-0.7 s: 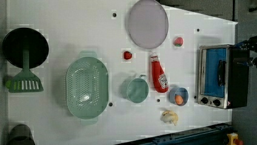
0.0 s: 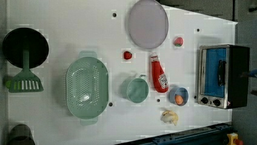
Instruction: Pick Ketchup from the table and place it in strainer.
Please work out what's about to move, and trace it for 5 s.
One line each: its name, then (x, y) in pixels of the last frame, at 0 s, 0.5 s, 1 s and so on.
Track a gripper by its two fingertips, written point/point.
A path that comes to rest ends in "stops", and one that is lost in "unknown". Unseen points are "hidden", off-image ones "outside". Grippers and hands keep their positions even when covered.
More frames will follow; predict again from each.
red ketchup bottle: (159, 75) (159, 75) (159, 75) (159, 75) (158, 76) (163, 75) (174, 74) (191, 61) (144, 74) (108, 87) (91, 93)
black two-finger gripper: (241, 74)/(240, 76) (203, 76)/(203, 78) (167, 78)/(169, 79) (161, 76)/(163, 77) (153, 81)/(157, 80) (156, 82)/(161, 80) (166, 81)/(171, 79) (179, 70)/(183, 71) (133, 84)/(138, 86) (98, 97)/(103, 98) (81, 103)/(86, 103)

